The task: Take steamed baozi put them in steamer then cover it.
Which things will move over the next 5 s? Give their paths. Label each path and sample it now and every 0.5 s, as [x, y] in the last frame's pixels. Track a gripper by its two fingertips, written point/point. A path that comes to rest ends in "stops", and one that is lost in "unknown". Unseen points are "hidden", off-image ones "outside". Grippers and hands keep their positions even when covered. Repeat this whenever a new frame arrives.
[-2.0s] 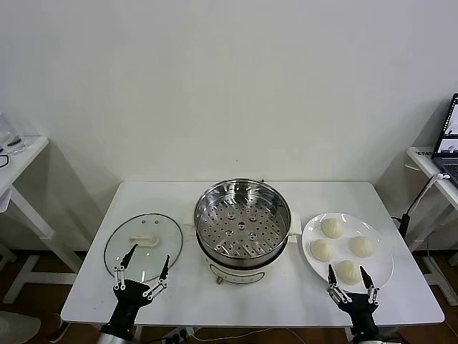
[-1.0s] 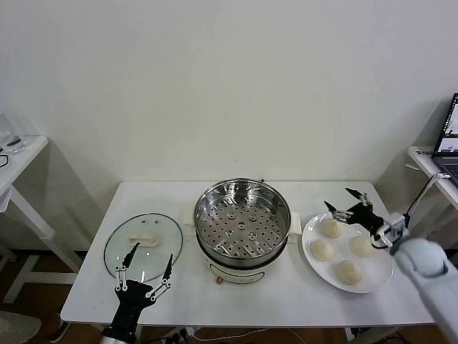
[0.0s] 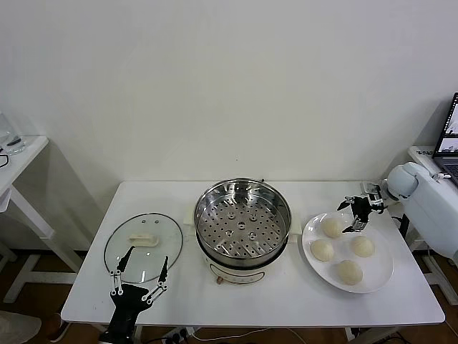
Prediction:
white baozi: [332, 228] [331, 227] [329, 225] [310, 190] [266, 184] [250, 194] [243, 202] stops
robot's left gripper: [131, 249]/[166, 259] [129, 249]/[165, 259] [126, 249]/[162, 258] [126, 246]/[162, 256] [124, 244]/[162, 254] stops
robot's right gripper: [342, 213]/[347, 235] [336, 218]/[342, 239] [333, 218]/[339, 235] [299, 176]/[313, 191] [254, 177]/[274, 185] [243, 194]/[263, 199] [236, 202]/[256, 206] [236, 196]/[261, 204] [287, 179]/[304, 200] [319, 213]/[331, 236] [325, 235]/[335, 258]

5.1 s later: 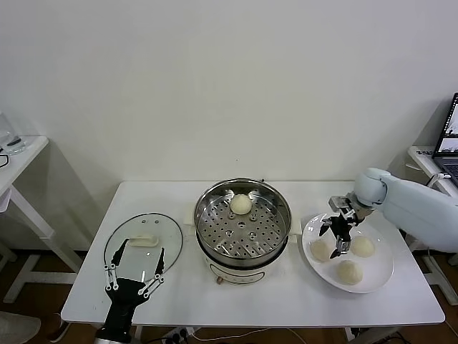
white baozi: [322, 249] [322, 249] [303, 239] [272, 222] [240, 205] [221, 221] [218, 225] stops
robot's left gripper: [125, 242]/[163, 251] [125, 242]/[162, 251] [127, 240]/[164, 250] [131, 237]/[169, 247] [135, 236]/[172, 246] [136, 235]/[173, 246] [135, 235]/[172, 245] [138, 234]/[175, 245] [136, 236]/[174, 246] [135, 238]/[172, 249] [135, 240]/[172, 251]
robot's right gripper: [324, 237]/[335, 260] [322, 243]/[330, 262] [320, 223]/[328, 241] [281, 189]/[293, 206] [239, 200]/[250, 217] [221, 215]/[232, 231] [216, 212]/[229, 234] [270, 195]/[285, 218] [333, 226]/[348, 250] [347, 257]/[361, 282] [347, 263]/[359, 284]

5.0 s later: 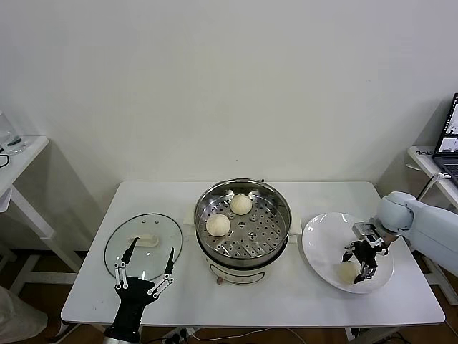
white baozi: [349, 272] [333, 230] [292, 230] [250, 230] [247, 238] [244, 244] stops
white baozi: hidden [362, 246] [362, 246] [362, 246] [362, 246] [362, 246] [362, 246] [362, 246] [362, 246] [362, 246] [357, 238]
robot's left gripper: [135, 240]/[172, 251] [137, 239]/[174, 250] [137, 239]/[174, 250] [135, 239]/[172, 249] [132, 238]/[170, 249] [131, 238]/[169, 248] [132, 236]/[171, 247] [129, 236]/[168, 246] stops
robot's right gripper: [347, 263]/[359, 284] [327, 220]/[341, 238] [266, 198]/[288, 209] [242, 231]/[266, 231] [237, 246]/[260, 242] [233, 237]/[262, 233] [293, 180]/[316, 198] [358, 196]/[370, 219] [368, 228]/[378, 251] [364, 235]/[372, 258] [362, 236]/[369, 255]

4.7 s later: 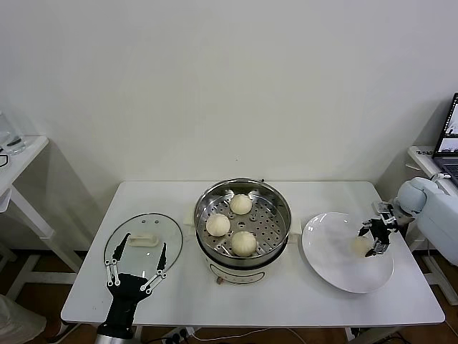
white baozi: [362, 246] [354, 232] [311, 193] [272, 203] [267, 214] [266, 220] stops
robot's left gripper: [126, 236]/[165, 246] [129, 235]/[167, 245] [131, 233]/[169, 243] [130, 231]/[168, 242] [128, 231]/[167, 241] [127, 231]/[166, 241] [126, 230]/[164, 239] [120, 220]/[158, 230] [118, 211]/[151, 222] [123, 222]/[143, 237] [131, 234]/[142, 250]
robot's right gripper: [364, 238]/[371, 258] [356, 226]/[363, 244] [313, 186]/[323, 204] [273, 194]/[286, 212] [265, 206]/[277, 222] [264, 209]/[279, 227] [259, 202]/[275, 224] [237, 146]/[237, 174] [294, 109]/[268, 127] [355, 164]/[325, 168] [365, 202]/[335, 202]

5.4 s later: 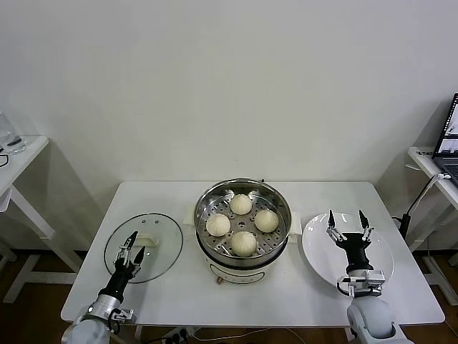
glass lid with white handle: [143, 247] [143, 247] [144, 247] [143, 245] [141, 242] [130, 225] [153, 201] [215, 206] [243, 214] stops
robot's left gripper: [137, 234]/[145, 249] [138, 227]/[144, 242] [139, 222]/[145, 237] [141, 222]/[146, 234] [144, 224]/[145, 228] [125, 211]/[127, 213] [136, 174]/[138, 176] [213, 182]/[215, 184] [243, 187]/[244, 190] [249, 192]/[249, 194] [246, 194]/[246, 196]

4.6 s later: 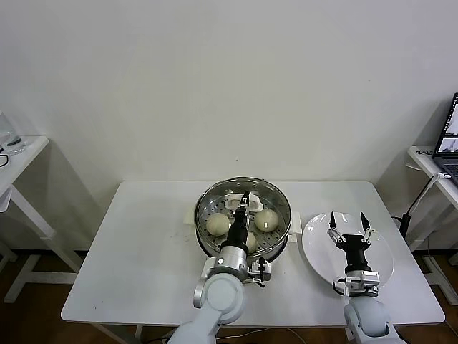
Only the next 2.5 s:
robot's left gripper: [248, 192]/[248, 195] [246, 195]/[246, 197] [245, 194]/[245, 202] [228, 189]/[233, 210] [165, 181]/[189, 201] [132, 199]/[161, 211]
robot's right gripper: [365, 215]/[336, 214] [364, 214]/[335, 214] [364, 215]/[334, 214] [363, 215]/[334, 215] [361, 225]/[333, 222] [357, 235]/[330, 231]

